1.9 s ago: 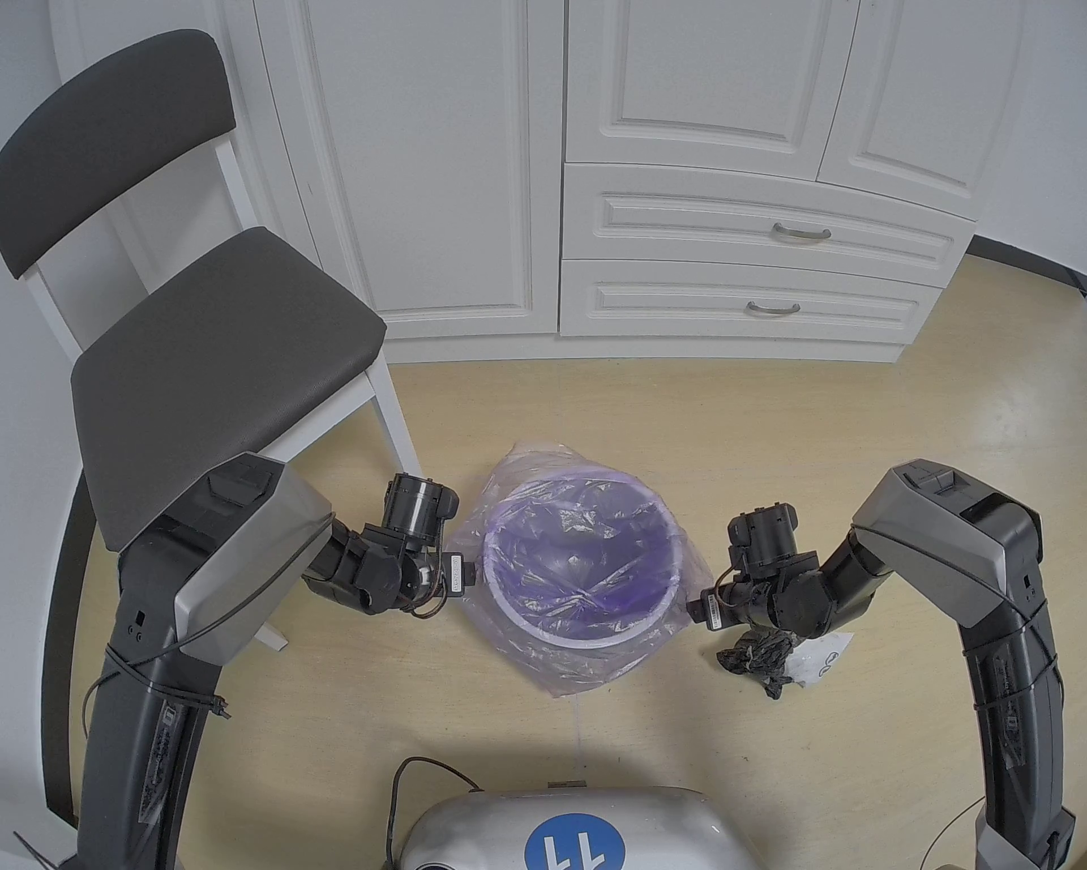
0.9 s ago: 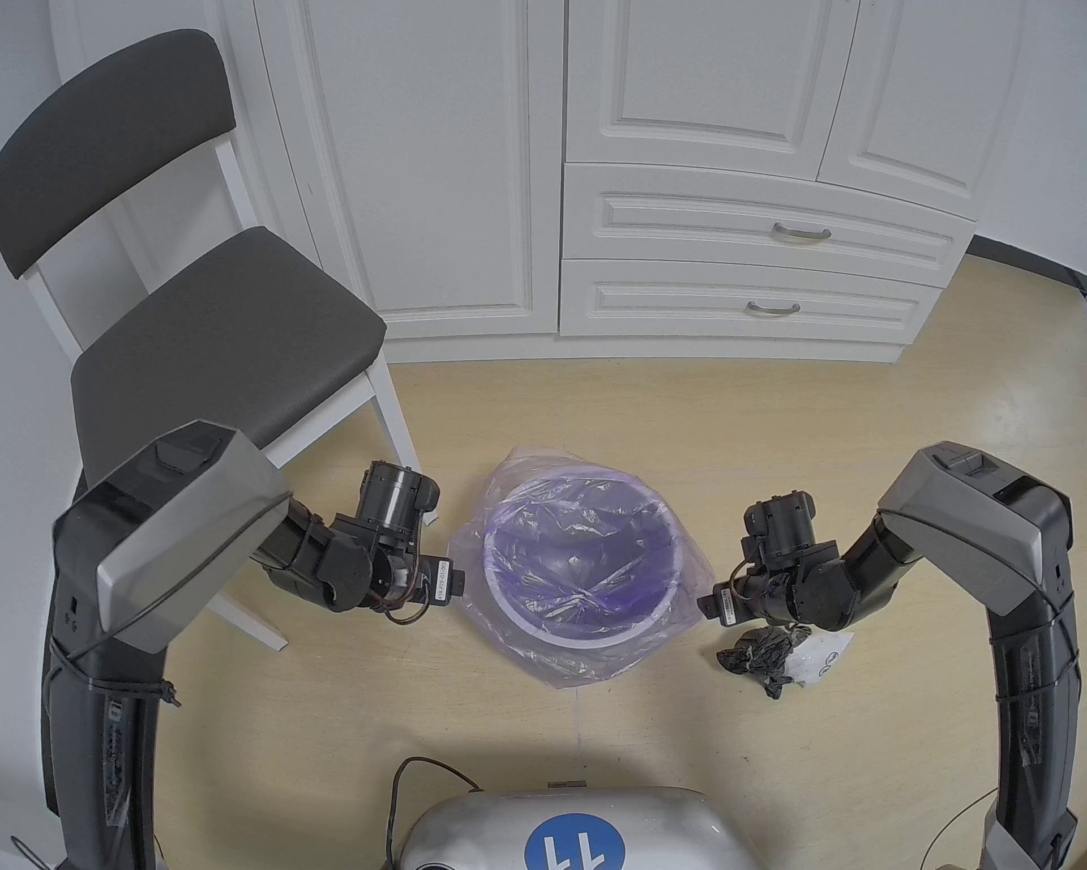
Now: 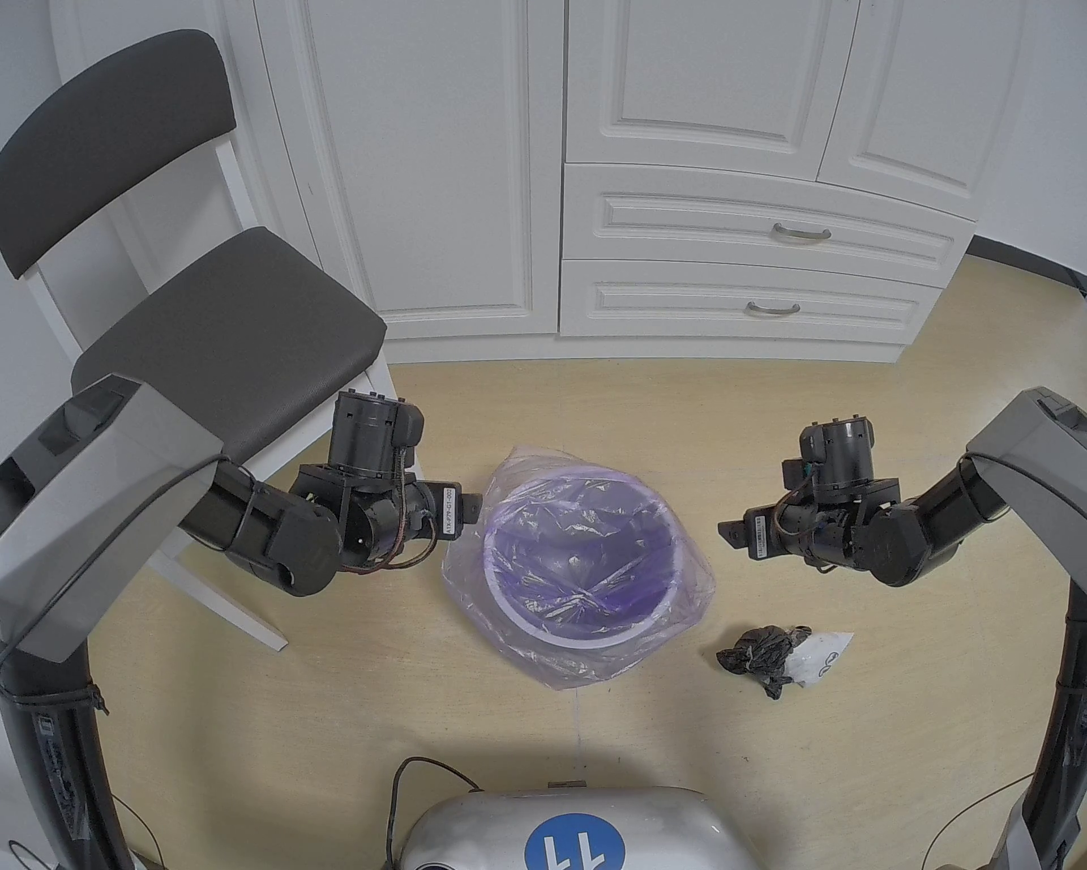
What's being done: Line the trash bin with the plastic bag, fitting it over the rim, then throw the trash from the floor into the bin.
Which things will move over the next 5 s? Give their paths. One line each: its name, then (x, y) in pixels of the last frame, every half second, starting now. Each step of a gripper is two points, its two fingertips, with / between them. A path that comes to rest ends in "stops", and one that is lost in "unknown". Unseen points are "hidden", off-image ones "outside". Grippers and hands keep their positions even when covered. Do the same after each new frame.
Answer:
robot's left gripper: (393, 498)/(476, 504) (405, 512)/(481, 512) (390, 514)/(463, 511) (387, 512)/(460, 508) (387, 511)/(459, 507) (386, 512)/(459, 508) (383, 509)/(456, 505) (375, 500)/(451, 497) (383, 513)/(458, 514) (401, 526)/(473, 527) (410, 539)/(479, 536)
robot's right gripper: (724, 528)/(794, 513) (709, 533)/(777, 524) (695, 579)/(760, 568) (674, 589)/(735, 594) (669, 594)/(729, 603) (690, 596)/(751, 601) (723, 562)/(788, 563) (742, 511)/(810, 512) (737, 492)/(804, 483) (715, 511)/(783, 502) (709, 515)/(776, 508)

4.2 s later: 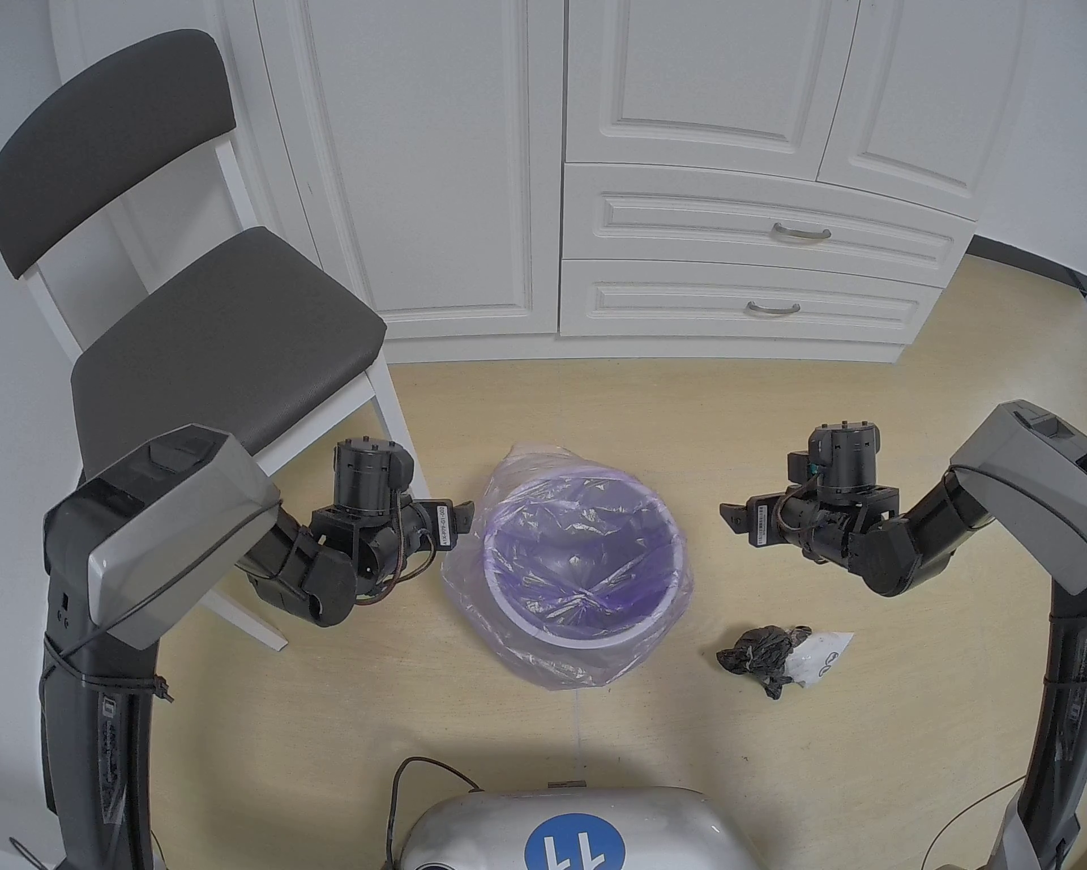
robot's left gripper: (394, 510)/(469, 510) (402, 531)/(474, 532) (412, 555)/(480, 552) (418, 544)/(484, 533) (410, 565)/(476, 555) (401, 556)/(468, 544) (357, 563)/(431, 564) (313, 579)/(393, 583) (279, 563)/(366, 568) (273, 548)/(366, 557) (240, 520)/(342, 525)
robot's right gripper: (725, 508)/(793, 497) (713, 514)/(780, 505) (705, 519)/(771, 513) (702, 527)/(766, 524) (696, 542)/(759, 537) (681, 579)/(744, 579) (714, 555)/(778, 556) (773, 544)/(840, 540) (813, 598)/(881, 587) (825, 546)/(889, 545) (819, 522)/(879, 523)

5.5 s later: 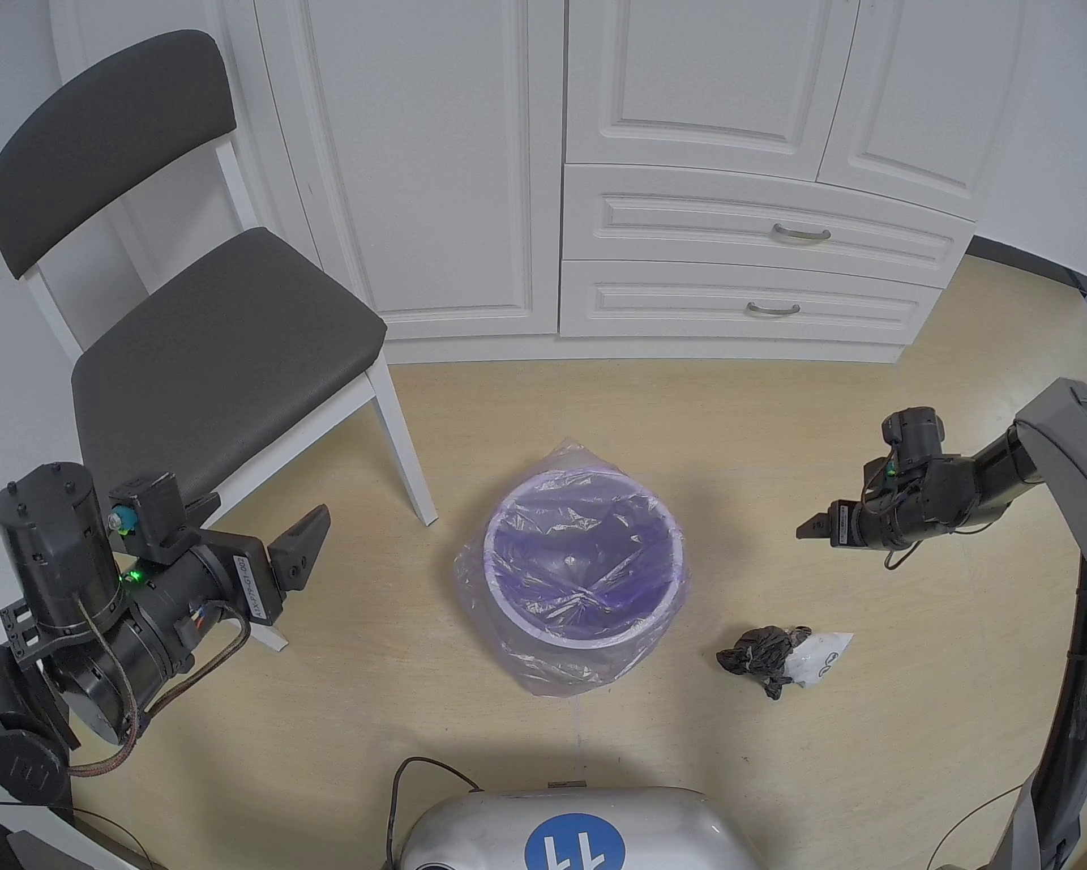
crumpled black plastic: (763, 658) (763, 658) (763, 658) (763, 658) (763, 658) (762, 658) (762, 659) (765, 650) (761, 616) (755, 590) (755, 576)
white printed wrapper: (815, 658) (815, 658) (815, 658) (815, 658) (815, 658) (814, 657) (809, 653) (809, 646) (801, 621) (790, 601) (787, 587)
robot's left gripper: (221, 506)/(324, 518) (212, 503)/(316, 513) (216, 506)/(320, 517) (213, 500)/(316, 509) (207, 488)/(310, 496) (210, 489)/(314, 499) (218, 489)/(322, 498) (221, 498)/(325, 508) (215, 494)/(319, 503) stops
robot's right gripper: (802, 536)/(859, 540) (807, 573)/(863, 576) (798, 603)/(851, 608) (787, 591)/(840, 601) (757, 628)/(812, 634) (747, 645)/(804, 646) (772, 647)/(775, 647) (776, 641)/(779, 641) (775, 604)/(778, 605) (770, 585)/(773, 586) (767, 580)/(770, 580)

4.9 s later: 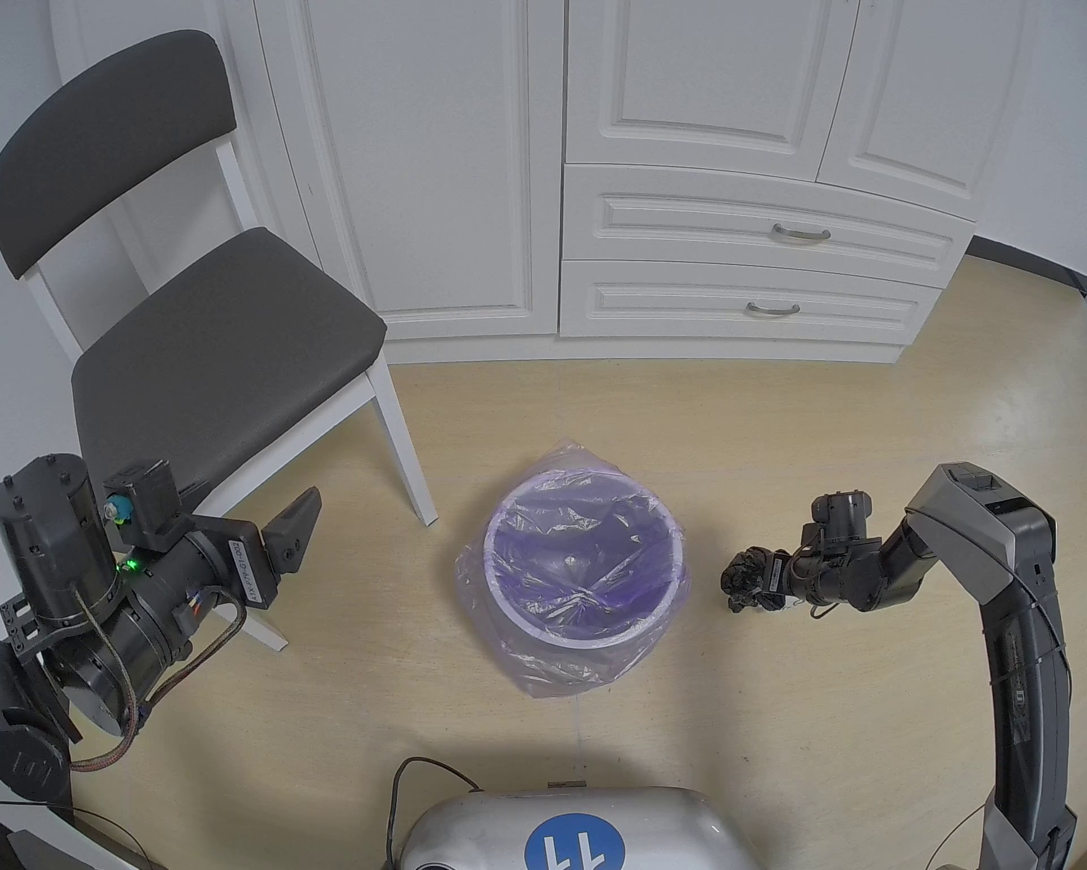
crumpled black plastic: (754, 578) (760, 567) (767, 557) (771, 510) (759, 470) (670, 448) (560, 491) (548, 535) (559, 544) (550, 522) (550, 517)
white printed wrapper: (786, 590) (791, 577) (796, 564) (802, 518) hidden (678, 476) (593, 525) (587, 562) (593, 568) (584, 569) (583, 569)
robot's left gripper: (211, 492)/(315, 500) (215, 496)/(318, 506) (211, 489)/(315, 499) (200, 480)/(304, 488) (198, 479)/(302, 487) (197, 474)/(301, 482) (191, 465)/(294, 470) (188, 464)/(291, 468) (203, 479)/(306, 487) (208, 485)/(311, 494) (206, 487)/(309, 496)
robot's right gripper: (767, 578)/(770, 578) (763, 580)/(765, 581) (771, 573)/(774, 574) (794, 503)/(797, 503) (782, 465)/(785, 466) (698, 437)/(702, 439) (586, 490)/(589, 492) (567, 542)/(570, 544) (578, 544)/(580, 545) (561, 526)/(598, 556) (567, 523)/(609, 555)

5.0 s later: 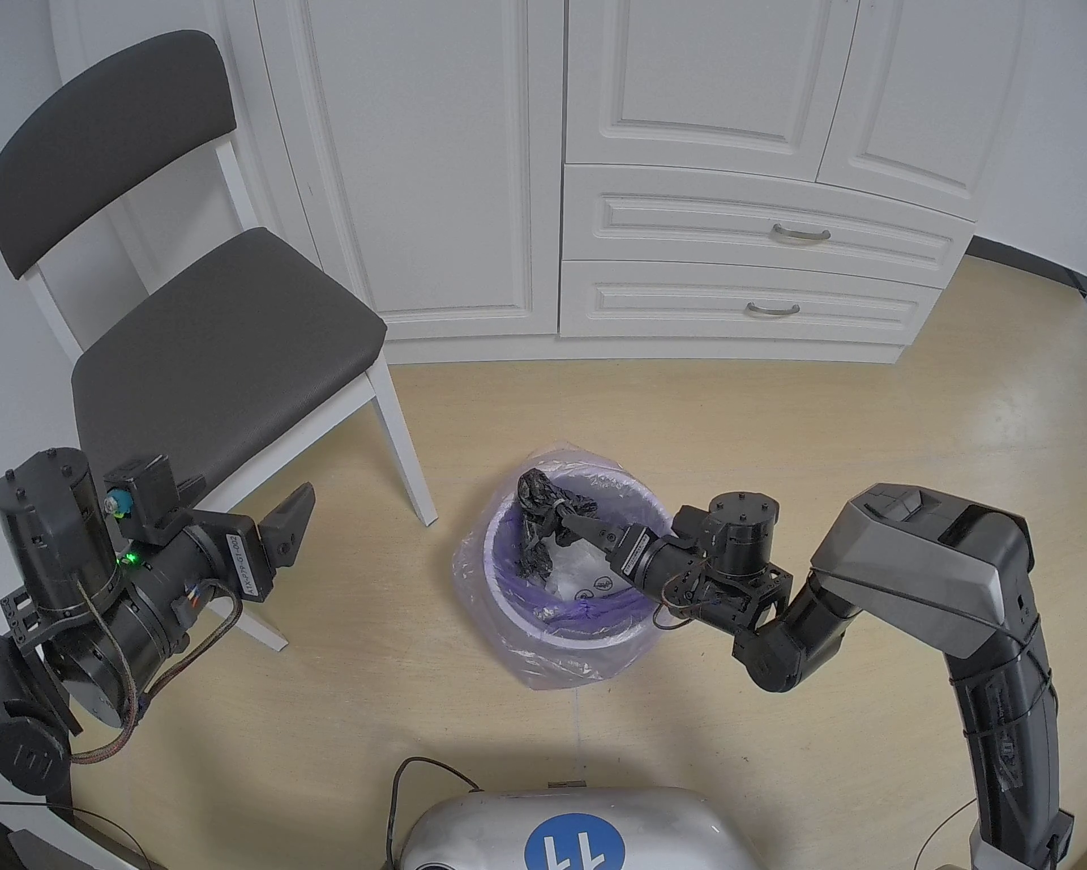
robot's left gripper: (206, 487)/(309, 496) (198, 481)/(300, 488) (178, 466)/(281, 474) (127, 440)/(228, 450) (38, 411)/(129, 417) outside/(8, 435) outside outside outside outside/(35, 701) (15, 717)/(92, 744)
robot's right gripper: (567, 523)/(609, 555) (607, 509)/(660, 520) (754, 462)/(814, 465) (877, 460)/(939, 463) (991, 453)/(1040, 454) outside outside outside outside outside (1016, 736)/(1075, 697)

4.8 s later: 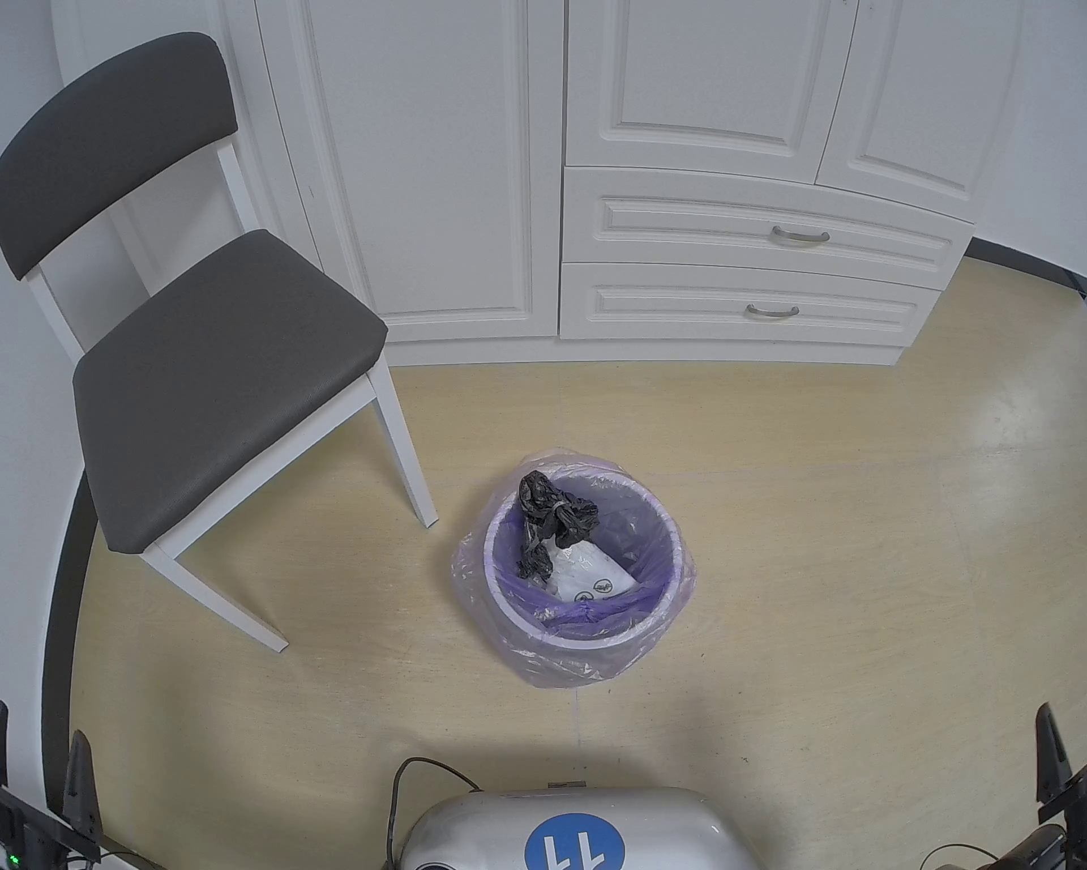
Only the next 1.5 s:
robot's left gripper: (7, 709)/(83, 737) (19, 718)/(95, 747) (42, 723)/(124, 769) (49, 731)/(129, 773)
robot's right gripper: (1045, 707)/outside (1012, 740)/(1071, 701) stops

